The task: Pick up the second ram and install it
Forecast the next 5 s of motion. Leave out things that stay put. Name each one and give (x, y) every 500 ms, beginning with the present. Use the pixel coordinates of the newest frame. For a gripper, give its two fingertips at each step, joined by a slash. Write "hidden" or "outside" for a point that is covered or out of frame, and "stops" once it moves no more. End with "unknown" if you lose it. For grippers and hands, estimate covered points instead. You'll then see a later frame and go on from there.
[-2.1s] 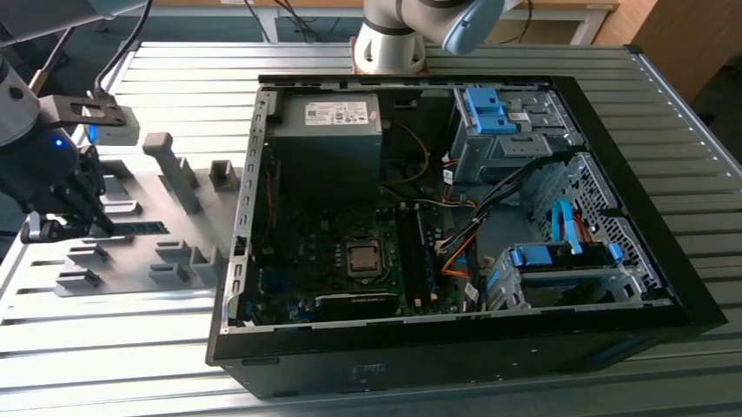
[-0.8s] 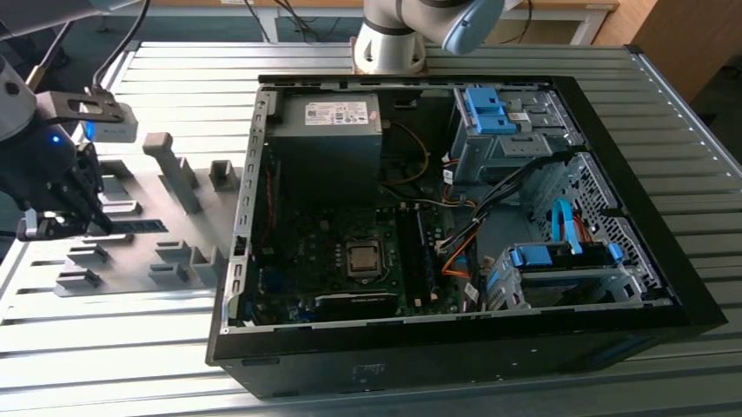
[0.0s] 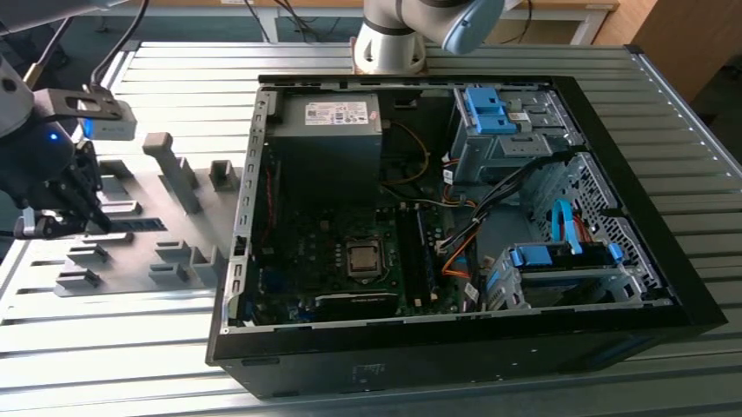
RAM stick: (106, 227) (104, 226) (103, 225) (102, 224) (101, 222) (99, 220) (98, 218) (97, 216) (95, 214) stops
gripper: (104, 229)/(103, 232) (103, 228)/(102, 231) (102, 227)/(101, 230) (101, 225)/(100, 228) (99, 223)/(98, 227) (98, 222)/(96, 225) (96, 220)/(95, 223) (94, 218)/(93, 222) (92, 217)/(91, 220) stops

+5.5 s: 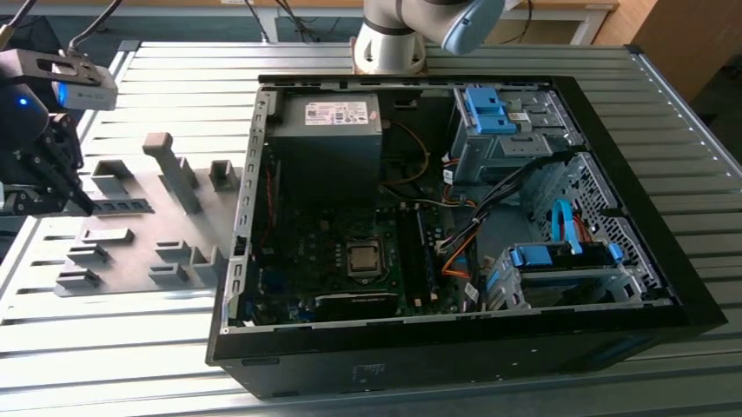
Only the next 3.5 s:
RAM stick: (90, 208) (89, 207) (88, 206) (86, 204) (84, 202) (83, 201) stops
gripper: (87, 212)/(86, 215) (86, 210)/(85, 213) (84, 208)/(83, 212) (83, 207)/(81, 210) (81, 205)/(80, 208) (79, 203)/(78, 207) stops

